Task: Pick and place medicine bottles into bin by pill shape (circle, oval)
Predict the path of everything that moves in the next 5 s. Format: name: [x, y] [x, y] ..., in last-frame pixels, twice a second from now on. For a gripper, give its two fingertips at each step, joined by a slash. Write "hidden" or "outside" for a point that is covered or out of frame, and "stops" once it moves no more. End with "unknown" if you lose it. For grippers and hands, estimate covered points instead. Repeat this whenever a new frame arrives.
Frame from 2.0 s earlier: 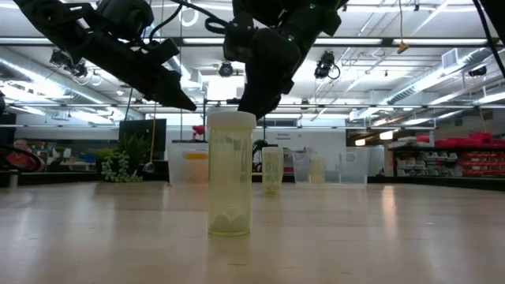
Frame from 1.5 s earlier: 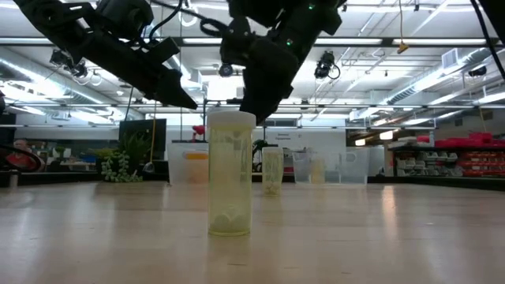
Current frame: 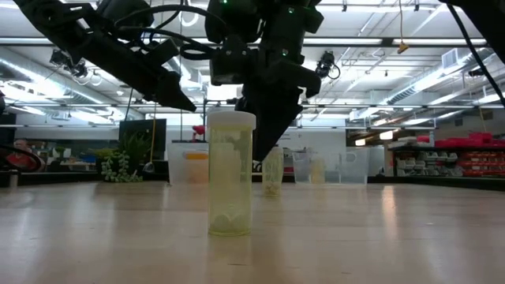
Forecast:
yellow pill bottle with white cap: [272, 171] [274, 172] [276, 172] [278, 163] [282, 139] [287, 118] [301, 119] [312, 120] [318, 118] [324, 126] [334, 155]
robot's right gripper: [260, 158]/[251, 159] [276, 175]/[264, 176] [274, 175]/[264, 175] [274, 176]/[268, 176] [278, 159]/[273, 160] [280, 120]/[277, 121] [296, 124]/[294, 125] [307, 130]/[306, 131] [312, 123]/[313, 124] [318, 130]/[320, 130] [328, 159]/[329, 159]

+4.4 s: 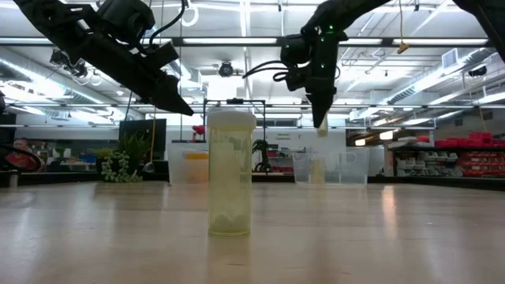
yellow pill bottle with white cap: [322, 121] [332, 150] [335, 160] [336, 165] stops
robot's left gripper: [188, 111]/[193, 114] [188, 112]/[193, 114] [188, 111]/[193, 114] [188, 111]/[193, 113] [188, 111]/[193, 114] [188, 111]/[193, 114] [188, 111]/[193, 114] [188, 111]/[193, 113] [187, 118]/[191, 119] [190, 119]/[189, 118] [178, 127]/[175, 126]
robot's right gripper: [316, 126]/[317, 127] [326, 153]/[328, 153] [330, 171]/[332, 171] [329, 172]/[331, 172] [329, 168]/[332, 168] [322, 152]/[325, 153] [298, 135]/[301, 136] [275, 118]/[276, 122] [263, 88]/[266, 99] [259, 51]/[265, 69] [241, 43]/[248, 67]

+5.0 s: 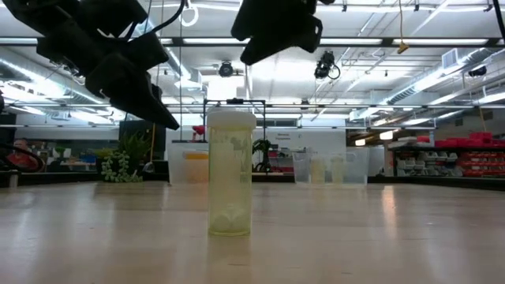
yellow pill bottle with white cap: [230, 174] [230, 174] [230, 174] [230, 174] [230, 174] [230, 174] [230, 174] [230, 174] [231, 173] [238, 169] [253, 155]
robot's left gripper: [178, 127]/[175, 126] [173, 124]/[166, 121] [167, 134]/[153, 129] [181, 142]/[154, 135] [202, 168]/[169, 162] [230, 185]/[188, 183] [247, 166]/[209, 154] [256, 176]/[225, 168] [253, 175]/[232, 170] [251, 172]/[236, 171] [262, 152]/[253, 150]
robot's right gripper: [241, 43]/[248, 67] [229, 26]/[233, 53] [240, 14]/[239, 42] [244, 54]/[243, 75] [232, 39]/[231, 63] [232, 39]/[232, 64] [234, 41]/[234, 66] [233, 41]/[234, 66] [233, 40]/[234, 65] [232, 42]/[235, 67] [257, 63]/[262, 81]

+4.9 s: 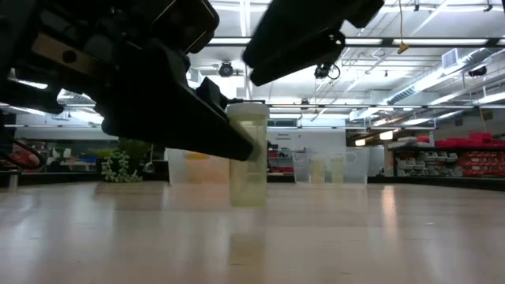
yellow pill bottle with white cap: [248, 155] [272, 155] [281, 161] [273, 167] [270, 164] [267, 164] [265, 166] [263, 170] [264, 170] [261, 170] [260, 170]
robot's left gripper: [260, 157]/[250, 155] [278, 155]/[275, 155] [284, 158]/[285, 160] [275, 166]/[277, 170] [269, 162]/[271, 166] [268, 161]/[270, 164] [265, 166]/[267, 169] [262, 172]/[264, 175] [267, 165]/[269, 167] [263, 150]/[266, 154] [257, 140]/[259, 143]
robot's right gripper: [249, 68]/[254, 86] [288, 89]/[290, 95] [293, 97]/[295, 99] [293, 111]/[292, 111] [281, 118]/[280, 117] [274, 128]/[273, 127] [287, 123]/[285, 123] [301, 123]/[300, 124] [300, 104]/[298, 106] [293, 109]/[291, 112] [290, 107]/[289, 110]

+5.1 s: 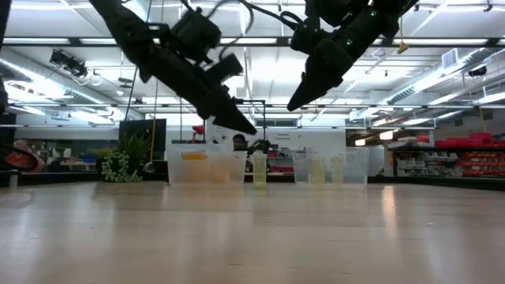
robot's left gripper: [254, 133]/[256, 135] [222, 112]/[222, 113] [198, 103]/[198, 102] [175, 89]/[175, 86] [156, 84]/[157, 79] [153, 87]/[153, 82] [152, 91]/[152, 87] [152, 94]/[152, 90] stops
robot's right gripper: [289, 107]/[289, 110] [284, 117]/[286, 121] [253, 132]/[255, 134] [244, 146]/[246, 146] [244, 154]/[246, 154] [244, 160]/[246, 160] [242, 160]/[244, 160] [244, 177]/[247, 176] [247, 174]/[250, 174] [254, 167]/[256, 168] [253, 166]/[256, 167]

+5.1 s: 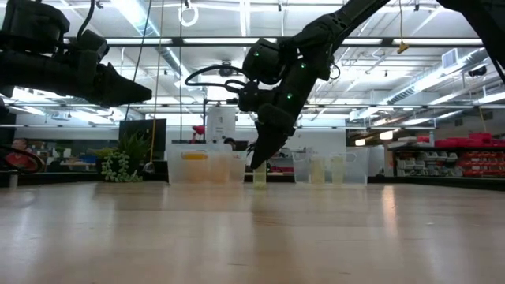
yellow pill bottle with white cap: [260, 170] [260, 170] [260, 170] [264, 168] [272, 146] [282, 113] [294, 114] [302, 118] [311, 121] [320, 124] [326, 130]
robot's right gripper: [253, 166]/[256, 167] [253, 166]/[255, 167] [256, 167]/[257, 168] [258, 168]/[259, 169] [267, 133]/[268, 135] [277, 111]/[278, 113] [288, 112]/[290, 114] [297, 117]/[299, 118] [304, 121]/[307, 122] [313, 125]/[317, 126] [318, 128]/[321, 129]

